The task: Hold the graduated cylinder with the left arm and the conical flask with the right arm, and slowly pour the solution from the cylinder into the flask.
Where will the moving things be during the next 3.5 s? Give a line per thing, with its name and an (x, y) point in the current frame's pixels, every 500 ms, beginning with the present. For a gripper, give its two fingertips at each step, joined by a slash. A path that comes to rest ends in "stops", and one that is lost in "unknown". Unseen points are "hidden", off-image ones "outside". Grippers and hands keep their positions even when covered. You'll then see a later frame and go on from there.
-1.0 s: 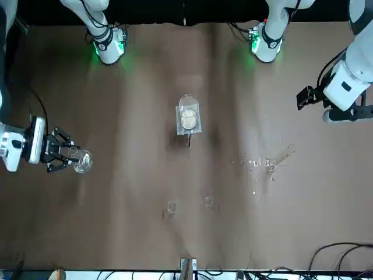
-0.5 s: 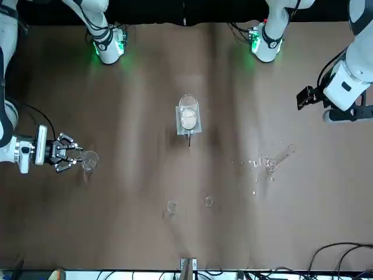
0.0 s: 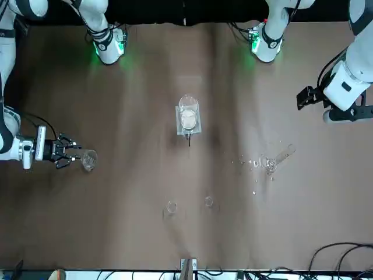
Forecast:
left gripper: (82, 147)/(80, 158) (77, 144)/(76, 160) (73, 142)/(71, 162) (68, 139)/(65, 164) (52, 135)/(50, 161) (53, 133)/(47, 158) (60, 130)/(46, 147) (57, 115)/(36, 124)

